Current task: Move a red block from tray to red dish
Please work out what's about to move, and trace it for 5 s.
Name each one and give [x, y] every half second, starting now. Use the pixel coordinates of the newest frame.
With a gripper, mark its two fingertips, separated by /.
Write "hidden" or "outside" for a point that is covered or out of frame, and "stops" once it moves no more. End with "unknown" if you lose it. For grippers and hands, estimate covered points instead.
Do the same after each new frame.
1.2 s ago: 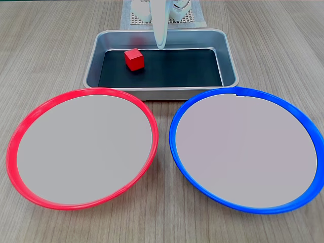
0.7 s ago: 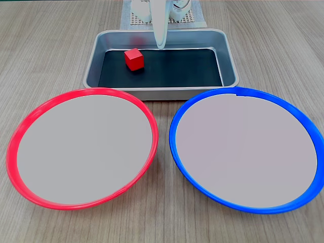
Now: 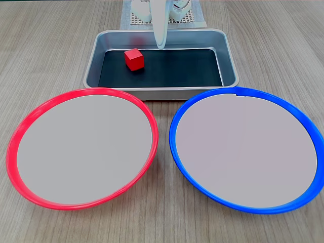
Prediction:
red block: [134, 60] [134, 60] [134, 60] [133, 59] [133, 59] hidden hidden [86, 171] [84, 167] stops
white robot gripper: [160, 45]/[161, 49] outside outside outside [128, 53]/[142, 66] outside outside [97, 114]/[126, 118] outside [163, 42]/[164, 47] [163, 44]/[164, 48]

